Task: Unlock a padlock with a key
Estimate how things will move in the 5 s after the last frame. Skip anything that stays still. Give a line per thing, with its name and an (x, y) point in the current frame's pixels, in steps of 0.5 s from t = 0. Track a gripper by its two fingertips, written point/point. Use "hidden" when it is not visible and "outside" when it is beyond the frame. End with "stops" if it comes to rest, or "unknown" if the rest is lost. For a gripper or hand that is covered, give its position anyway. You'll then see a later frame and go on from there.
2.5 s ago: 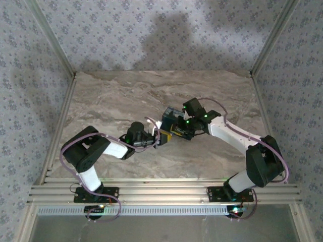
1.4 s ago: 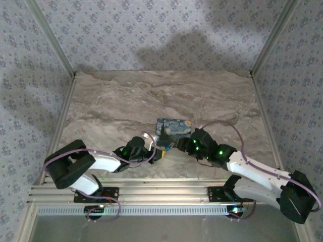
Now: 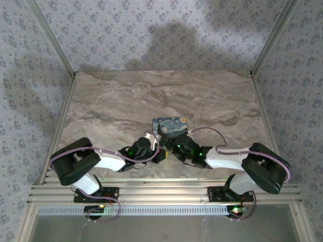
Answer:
Starry Night tin box: (170, 131) (164, 131) (165, 131) (180, 134) (186, 132) (185, 131) stops
robot's left gripper: (167, 153)/(168, 153) (164, 154)/(165, 154) (159, 151)/(163, 152) (163, 144)/(165, 144) (163, 139)/(166, 140) (169, 145)/(171, 145) (168, 145)/(171, 145) (170, 147)/(173, 147) (172, 146)/(174, 146) (173, 146)/(173, 146) (175, 147)/(175, 147)
robot's right gripper: (166, 144)/(172, 150) (164, 146)/(166, 148) (166, 146)/(168, 148) (174, 148)/(176, 150) (177, 145)/(179, 147) (175, 142)/(177, 145) stops

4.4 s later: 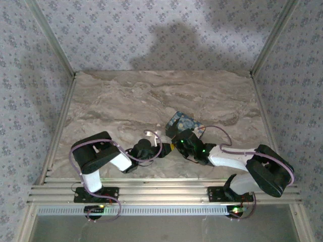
robot's left gripper: (173, 146)/(173, 146) (174, 147)/(174, 147) (174, 148)/(174, 148) (171, 148)/(171, 148) (169, 148)/(169, 148) (169, 148)/(169, 148) (166, 146)/(166, 146) (165, 145)/(165, 146) (170, 145)/(170, 145) stops
robot's right gripper: (173, 140)/(175, 142) (175, 142)/(176, 144) (175, 143)/(177, 145) (174, 139)/(181, 146) (179, 139)/(184, 145) (173, 143)/(178, 147) (169, 143)/(174, 146) (168, 142)/(174, 146) (171, 138)/(176, 142) (171, 141)/(175, 145) (170, 142)/(175, 147)

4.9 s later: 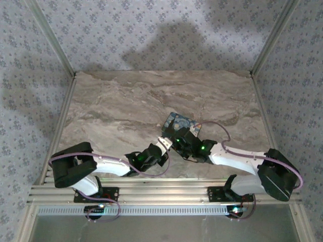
Starry Night tin box: (181, 129) (182, 130) (182, 129) (181, 129) (182, 129) (182, 128) (185, 127) (186, 126) (190, 123) (191, 121) (191, 119)
small blue padlock with key: hidden hidden hidden (175, 148) (176, 148) (176, 148) (182, 140) (185, 139) (192, 136) (196, 133) (196, 132)
robot's left gripper: (169, 147)/(169, 147) (172, 147)/(172, 147) (172, 148)/(172, 148) (172, 148)/(172, 148) (172, 149)/(173, 149) (173, 150)/(173, 150) (167, 143)/(175, 150) (162, 144)/(170, 150) (160, 144)/(168, 150) (158, 143)/(167, 148) (156, 143)/(164, 149)
robot's right gripper: (170, 142)/(175, 147) (172, 143)/(175, 147) (171, 144)/(176, 148) (173, 146)/(174, 146) (173, 146)/(177, 149) (174, 147)/(174, 147) (183, 146)/(183, 146) (189, 145)/(189, 145) (195, 141)/(195, 141) (197, 137)/(197, 137) (198, 136)/(198, 136)

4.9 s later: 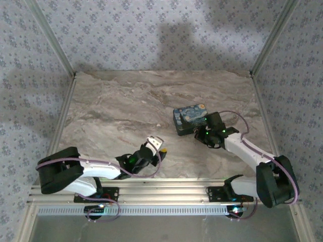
small blue padlock with key: (196, 132) hidden hidden hidden hidden hidden hidden (146, 128) stops
robot's left gripper: (157, 143)/(165, 149) (154, 143)/(162, 149) (150, 143)/(159, 148) (145, 141)/(155, 147) (136, 130)/(153, 137) (119, 135)/(138, 136) (106, 143)/(125, 142) (105, 144)/(124, 144) (103, 124)/(122, 125) (82, 128)/(101, 125) (87, 121)/(105, 119)
robot's right gripper: (198, 137)/(198, 137) (197, 136)/(197, 136) (200, 132)/(201, 132) (205, 129)/(205, 129) (212, 121)/(212, 121) (167, 120)/(167, 120) (143, 126)/(144, 126) (142, 117)/(152, 117) (193, 115)/(212, 117) (225, 122)/(243, 128) (222, 118)/(239, 121)

